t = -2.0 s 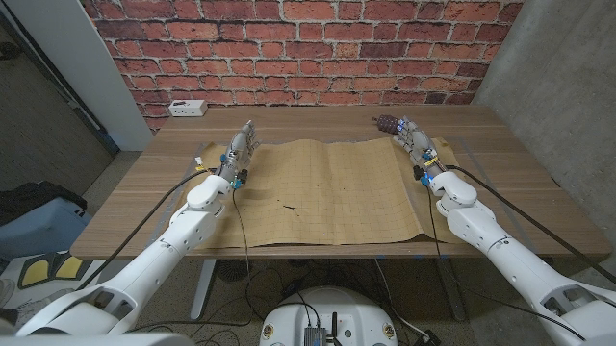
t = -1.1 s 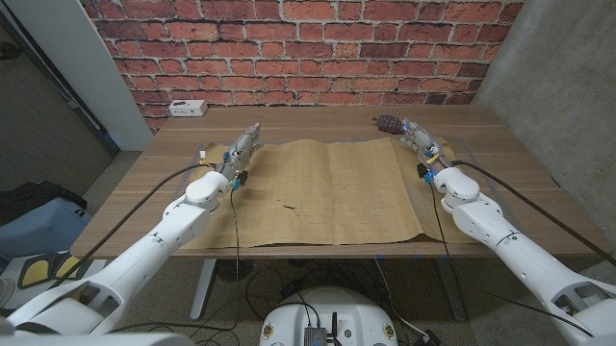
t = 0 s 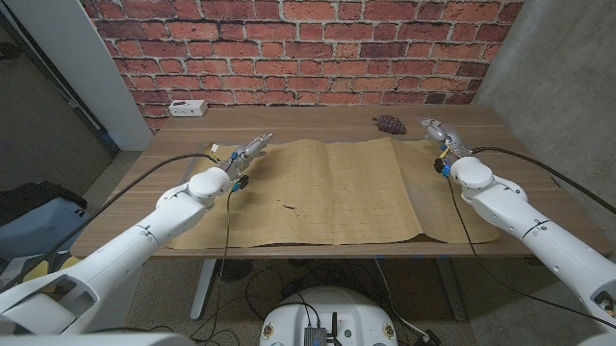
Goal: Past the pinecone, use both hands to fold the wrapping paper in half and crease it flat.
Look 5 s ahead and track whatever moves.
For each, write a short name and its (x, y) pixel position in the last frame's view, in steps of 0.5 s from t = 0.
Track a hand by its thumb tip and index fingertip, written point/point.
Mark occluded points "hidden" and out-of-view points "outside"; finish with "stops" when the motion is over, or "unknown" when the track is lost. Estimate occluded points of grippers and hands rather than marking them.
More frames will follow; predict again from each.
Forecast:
left robot hand: (267, 138)/(272, 135) (268, 145)/(274, 140) (269, 150)/(276, 146) (273, 155)/(280, 151) (281, 159)/(287, 154) (286, 163)/(291, 157) stops
right robot hand: (424, 136)/(419, 119) (433, 131)/(428, 120) (436, 133)/(430, 125) (438, 136)/(431, 129) (439, 141)/(432, 135) (437, 143)/(432, 139) (436, 145)/(432, 141) (436, 147)/(431, 143) (435, 147)/(431, 144) (434, 146)/(430, 143) (430, 135)/(428, 135)

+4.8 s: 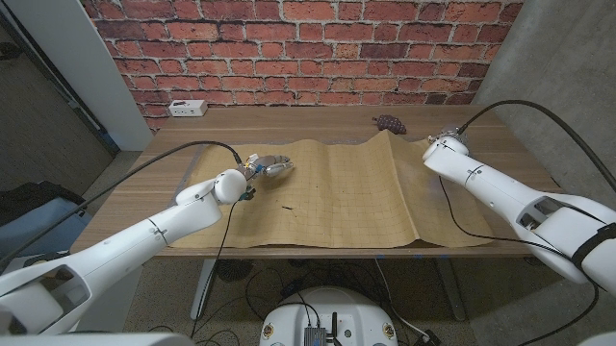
floral brown wrapping paper: (328, 193) (330, 188) (329, 186) (321, 182) (307, 179) (305, 177) (301, 175) (293, 173) (286, 179) (281, 186) (278, 188)
left robot hand: (287, 165)/(291, 161) (287, 164)/(291, 160) (288, 164)/(292, 159) (289, 163)/(293, 159) (289, 164)/(294, 160) (288, 165)/(293, 160) (287, 166)/(292, 161) (285, 166)/(290, 161) (282, 166)/(287, 161) (279, 157)/(283, 152) (266, 135)/(270, 138)
right robot hand: (431, 140)/(428, 138) (429, 126)/(428, 129) (422, 120)/(424, 123) (410, 117)/(414, 119) (394, 112)/(398, 114) (381, 109)/(386, 112) (368, 106)/(373, 109) (356, 106)/(362, 109) (348, 110)/(354, 112) stops

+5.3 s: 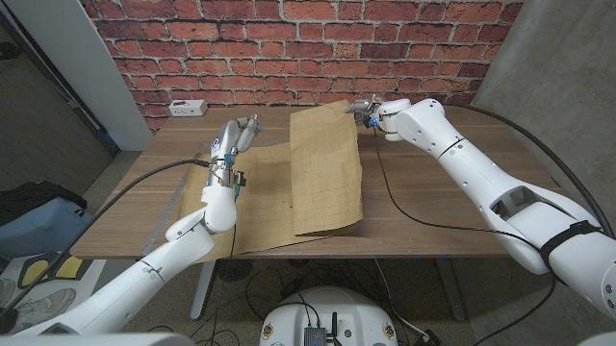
floral brown wrapping paper: (277, 187) (268, 191) (262, 194) (260, 197) (257, 199) (255, 200) (252, 199) (246, 197) (237, 195) (234, 198) (233, 201)
left robot hand: (255, 120)/(260, 129) (244, 105)/(255, 116) (236, 98)/(249, 109) (223, 91)/(234, 83) (203, 89)/(216, 73) (195, 87)/(208, 70) (193, 84)/(206, 66) (192, 81)/(204, 61) (199, 80)/(209, 60) (218, 85)/(230, 74) (240, 105)/(253, 102)
right robot hand: (345, 110)/(349, 112) (335, 105)/(339, 109) (321, 104)/(324, 108) (301, 106)/(306, 110) (286, 106)/(291, 109) (274, 104)/(278, 109) (262, 101)/(266, 112) (250, 94)/(256, 122) (253, 72)/(260, 111) (253, 71)/(262, 98) (263, 71)/(268, 87)

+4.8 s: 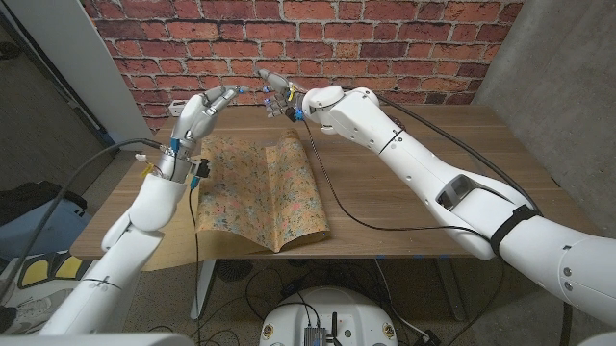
left robot hand: (235, 91)/(247, 89) (248, 124)/(263, 121) (265, 144)/(269, 135) (267, 164)/(272, 146) (257, 166)/(252, 146) (246, 169)/(230, 151) (248, 178)/(222, 161) (243, 186)/(213, 178) (236, 190)/(201, 186) (233, 195)/(196, 197) (231, 201)/(191, 208)
right robot hand: (257, 72)/(263, 89) (273, 70)/(275, 83) (286, 91)/(288, 97) (295, 103)/(301, 111) (303, 109)/(309, 117) (309, 112)/(314, 120) (310, 114)/(315, 121) (311, 116)/(314, 124) (312, 117)/(315, 126) stops

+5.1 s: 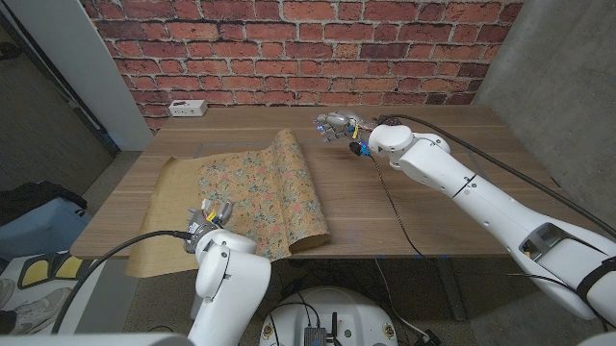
floral brown wrapping paper: (231, 207) (231, 207) (231, 207) (231, 207) (231, 207) (231, 207) (231, 207) (230, 207) (228, 206) (246, 194) (279, 177)
left robot hand: (230, 202)/(191, 210) (218, 199)/(188, 209) (214, 186)/(175, 179) (216, 184)/(179, 175) (219, 182)/(185, 173) (218, 177)/(186, 167) (213, 171)/(184, 163) (212, 169)/(182, 162) (211, 167)/(182, 159) (214, 163)/(185, 157) (217, 161)/(190, 153)
right robot hand: (315, 120)/(318, 128) (316, 120)/(320, 128) (317, 131)/(321, 135) (317, 149)/(316, 141) (311, 162)/(319, 147) (301, 167)/(313, 154) (285, 172)/(300, 159) (287, 180)/(297, 162) (291, 180)/(295, 163) (304, 167)/(307, 149) (325, 152)/(329, 131)

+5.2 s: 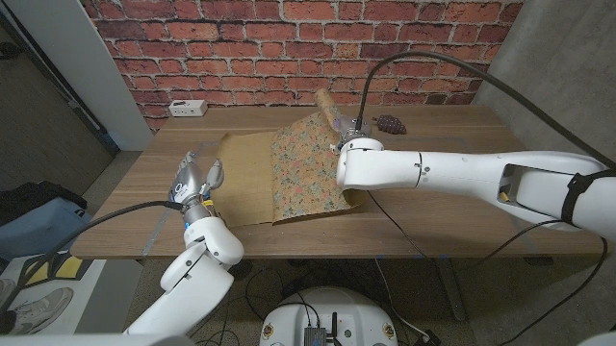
floral brown wrapping paper: (290, 171) (305, 178) (313, 191) stops
left robot hand: (218, 161)/(192, 152) (230, 156)/(206, 145) (247, 154)/(227, 137) (261, 157)/(249, 131) (267, 163)/(263, 136) (266, 170)/(269, 145) (266, 175)/(272, 151) (267, 177)/(276, 154) (272, 180)/(282, 156) (277, 184)/(287, 158) (280, 185)/(292, 159)
right robot hand: (332, 147)/(336, 125) (355, 155)/(360, 136) (368, 166)/(371, 148) (371, 160)/(378, 138) (372, 136)/(395, 116) (377, 117)/(404, 105) (377, 112)/(403, 100) (376, 108)/(401, 98) stops

